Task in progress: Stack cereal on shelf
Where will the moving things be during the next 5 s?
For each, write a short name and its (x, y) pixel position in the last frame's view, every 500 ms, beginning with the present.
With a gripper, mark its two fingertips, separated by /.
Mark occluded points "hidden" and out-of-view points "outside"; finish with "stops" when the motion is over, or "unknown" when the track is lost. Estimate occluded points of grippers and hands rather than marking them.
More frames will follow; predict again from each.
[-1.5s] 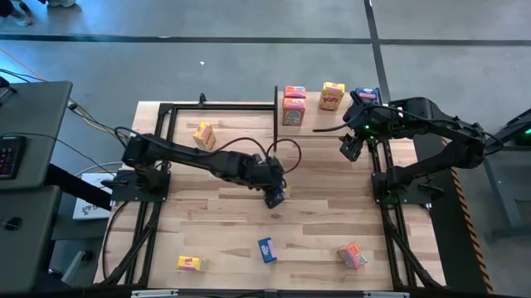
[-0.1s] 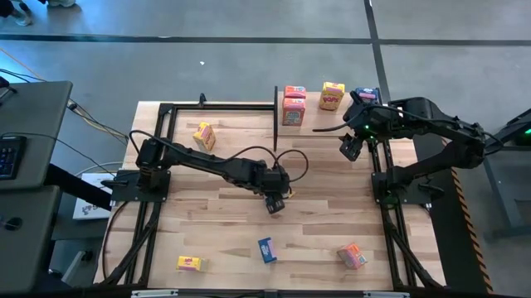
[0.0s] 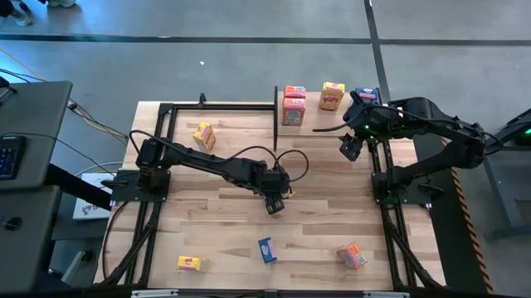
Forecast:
blue cereal box: hidden hidden hidden (289, 183) (299, 173) (308, 163) (317, 155) (324, 152) stops
robot's left gripper: (274, 184)/(278, 195) (275, 188)/(277, 197) (280, 185)/(281, 195) (288, 181)/(288, 192) (293, 167)/(293, 178) (299, 155)/(300, 166) (313, 149)/(314, 160) (320, 145)/(322, 157) stops
robot's right gripper: (340, 138)/(348, 126) (340, 138)/(348, 126) (340, 139)/(348, 128) (339, 140)/(347, 129) (336, 146)/(342, 133) (327, 150)/(328, 136) (327, 157)/(325, 142) (326, 157)/(324, 141) (322, 155)/(321, 141) stops

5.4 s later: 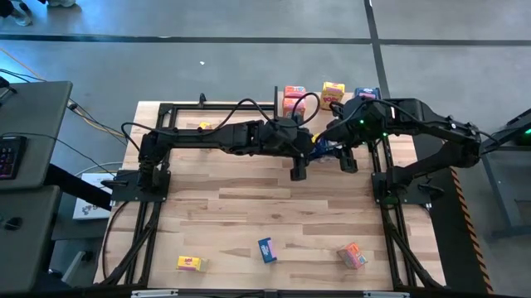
blue cereal box: (324, 151) (325, 147) (332, 148) (345, 141) (351, 137) (357, 132) (362, 128) (361, 125) stops
robot's left gripper: (321, 144)/(322, 156) (321, 137)/(324, 152) (316, 125)/(318, 141) (295, 116)/(297, 132) (289, 127)/(291, 142) (282, 135)/(284, 150) (272, 140)/(275, 154) stops
robot's right gripper: (320, 153)/(319, 143) (320, 151)/(319, 141) (330, 150)/(329, 140) (349, 141)/(350, 131) (362, 138)/(364, 129) (359, 137)/(364, 128) (361, 129)/(368, 122) (361, 123)/(368, 117) stops

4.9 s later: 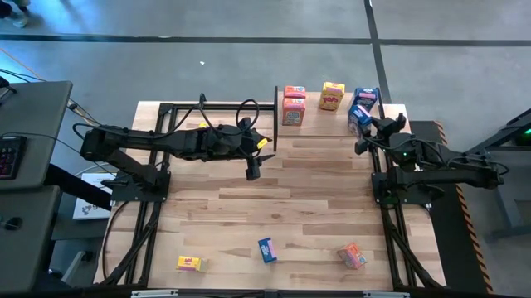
robot's right gripper: (358, 121)/(366, 116) (358, 121)/(369, 116) (360, 120)/(372, 114) (357, 121)/(368, 115) (360, 118)/(371, 113) (354, 115)/(366, 109) (353, 112)/(365, 106) (354, 108)/(366, 102) (354, 104)/(366, 98) (351, 106)/(361, 98) (339, 132)/(346, 125)

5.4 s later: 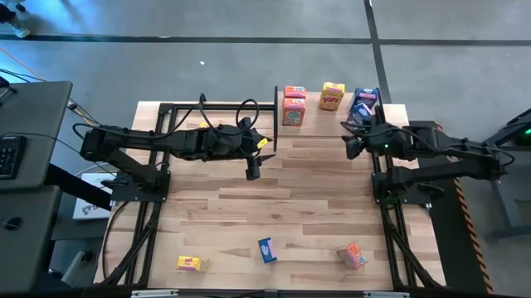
robot's right gripper: (342, 136)/(351, 131) (351, 130)/(362, 126) (358, 125)/(369, 122) (356, 128)/(368, 124) (357, 131)/(368, 128) (354, 131)/(366, 128) (354, 129)/(366, 126) (349, 130)/(361, 127) stops

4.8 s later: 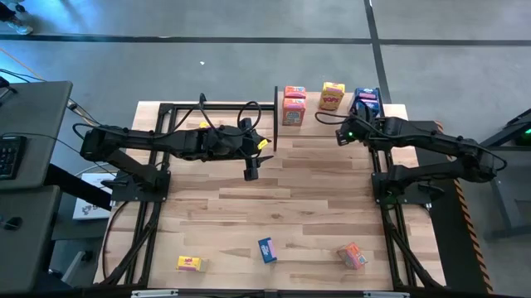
robot's left gripper: (271, 141)/(273, 155) (271, 141)/(273, 155) (271, 141)/(273, 155) (268, 130)/(272, 144) (252, 120)/(258, 133) (234, 104)/(244, 118) (208, 90)/(222, 98) (206, 111)/(219, 119) (196, 121)/(210, 129) (194, 128)/(207, 134) (199, 129)/(211, 134)
robot's right gripper: (349, 127)/(361, 124) (349, 124)/(361, 122) (348, 126)/(360, 124) (346, 129)/(358, 126) (344, 133)/(355, 128) (346, 134)/(357, 128) (347, 133)/(358, 127) (345, 135)/(355, 129) stops

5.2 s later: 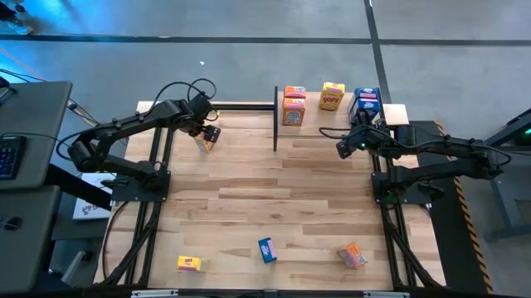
yellow cereal box: (205, 137) (205, 137) (205, 137) (208, 140) (216, 143) (233, 146) (248, 149) (256, 154) (260, 162) (263, 169) (264, 173)
robot's left gripper: (198, 130)/(210, 135) (198, 132)/(206, 136) (198, 132)/(205, 136) (201, 134)/(207, 138) (209, 138)/(214, 143) (225, 140)/(229, 146) (239, 141)/(243, 149) (245, 146)/(247, 155) (252, 156)/(254, 165) (256, 162)/(258, 171) (261, 168)/(262, 177)
robot's right gripper: (342, 135)/(352, 130) (342, 135)/(352, 130) (341, 138)/(351, 132) (339, 139)/(351, 133) (332, 145)/(344, 138) (314, 151)/(319, 139) (308, 146)/(311, 130) (314, 139)/(316, 117) (298, 150)/(298, 131) (282, 164)/(282, 147) (275, 175)/(274, 159)

